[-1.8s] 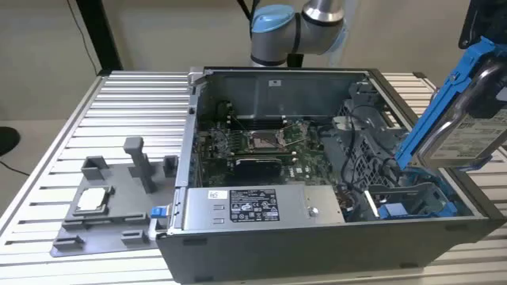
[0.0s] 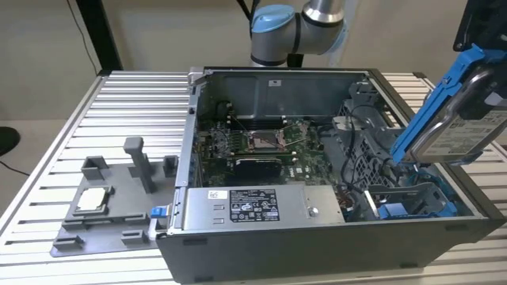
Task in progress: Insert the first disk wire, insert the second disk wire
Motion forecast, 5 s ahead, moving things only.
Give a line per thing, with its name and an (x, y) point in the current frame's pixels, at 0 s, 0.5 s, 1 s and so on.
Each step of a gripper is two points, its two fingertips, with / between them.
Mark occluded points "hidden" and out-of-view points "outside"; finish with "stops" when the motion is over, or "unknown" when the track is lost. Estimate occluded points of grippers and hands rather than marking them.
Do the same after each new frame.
hard drive in blue caddy: (468, 113) (463, 119) (458, 124) (453, 131) (448, 139) (443, 147) (438, 154) (433, 160) (431, 162) (428, 165) (424, 170)
gripper: (459, 106)/(459, 106) (454, 113)/(454, 113) (450, 120)/(450, 120) (446, 126)/(446, 126) (444, 135)/(444, 135) (441, 142)/(441, 142) (435, 148)/(435, 148) (430, 153)/(430, 153) (428, 156)/(428, 156) (425, 158)/(425, 158) (423, 162)/(423, 162)

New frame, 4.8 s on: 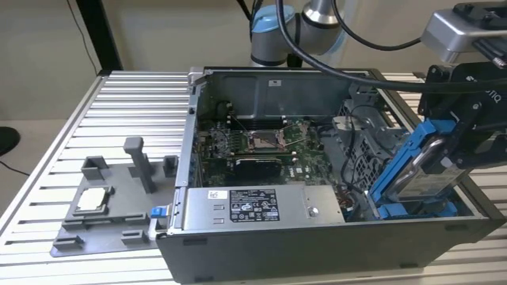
hard drive in blue caddy: (427, 167) (421, 175) (414, 183) (408, 191) (401, 199) stops
gripper: (424, 160)/(424, 160) (421, 164)/(421, 164) (418, 168)/(418, 168) (415, 161)/(423, 174) (407, 138)/(442, 192) (406, 138)/(441, 192) (403, 136)/(435, 189) (403, 135)/(434, 187) (403, 133)/(433, 185) stops

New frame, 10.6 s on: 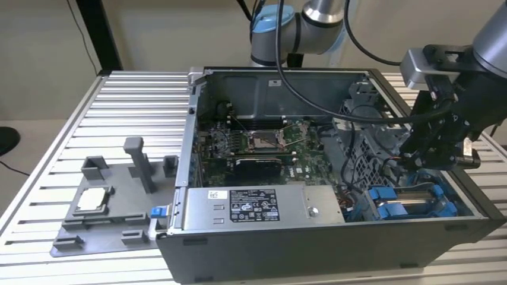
disk power wire: (398, 161) (398, 160) (398, 160) (398, 160) (398, 160) (398, 160) (401, 163) (404, 166) (405, 168) stops
gripper: (404, 131)/(419, 178) (405, 131)/(419, 178) (405, 131)/(419, 178) (405, 131)/(420, 178) (405, 131)/(420, 178) (407, 158)/(407, 158) (412, 162)/(412, 162) (415, 167)/(415, 167) (416, 170)/(416, 170) stops

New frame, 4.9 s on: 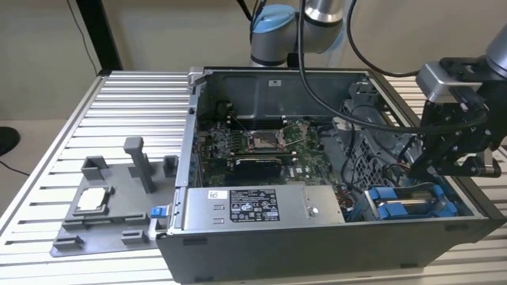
gripper: (418, 172)/(418, 172) (420, 174)/(420, 174) (422, 176)/(422, 176) (423, 179)/(423, 179) (423, 180)/(423, 180) stops

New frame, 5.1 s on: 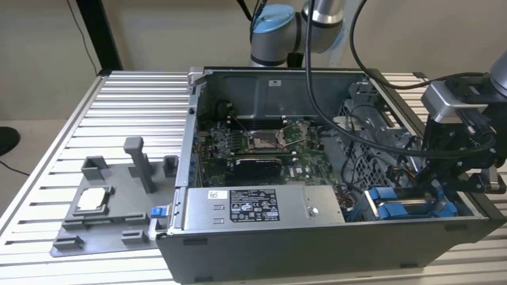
gripper: (422, 184)/(422, 184) (421, 185)/(421, 185) (420, 186)/(420, 186) (419, 186)/(419, 186) (419, 187)/(419, 187) (412, 160)/(439, 208) (415, 155)/(442, 203) (418, 149)/(448, 197) (421, 144)/(451, 193) (419, 139)/(447, 188) (417, 135)/(443, 183)

